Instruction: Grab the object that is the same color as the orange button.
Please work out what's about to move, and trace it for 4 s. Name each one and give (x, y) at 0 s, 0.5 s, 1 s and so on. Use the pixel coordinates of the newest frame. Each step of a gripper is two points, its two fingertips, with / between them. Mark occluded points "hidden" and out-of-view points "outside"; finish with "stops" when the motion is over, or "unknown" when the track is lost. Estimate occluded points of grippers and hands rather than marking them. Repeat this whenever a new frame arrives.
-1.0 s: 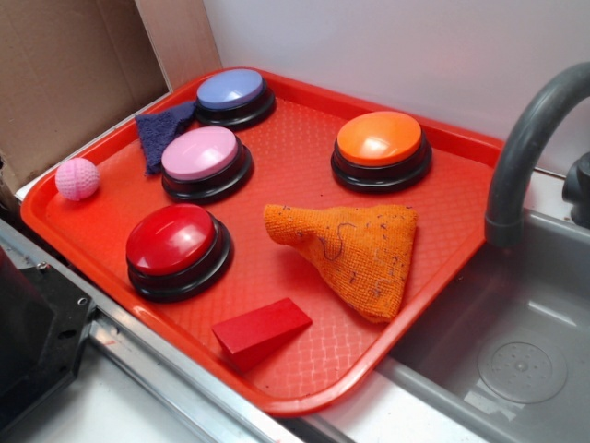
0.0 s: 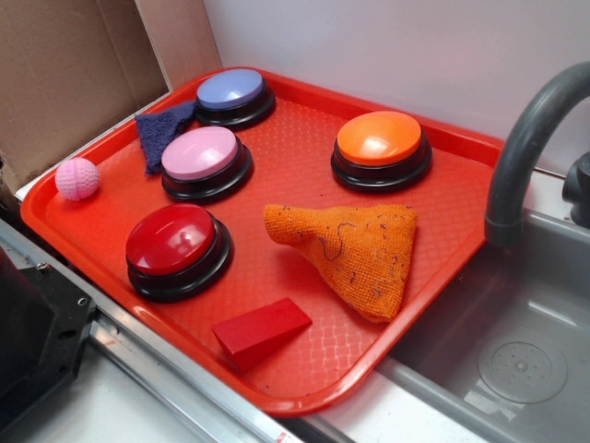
orange cloth: (354, 254) (354, 254) (354, 254) (354, 254) (354, 254) (347, 249) (316, 216) (284, 183) (265, 163)
robot's right gripper: outside outside/(312, 27) (336, 27)/(332, 82) (316, 103)/(273, 166) (314, 195)/(277, 242) (320, 232)/(286, 278) (321, 254)/(303, 288) (293, 256)/(286, 271) (172, 100)/(174, 112)

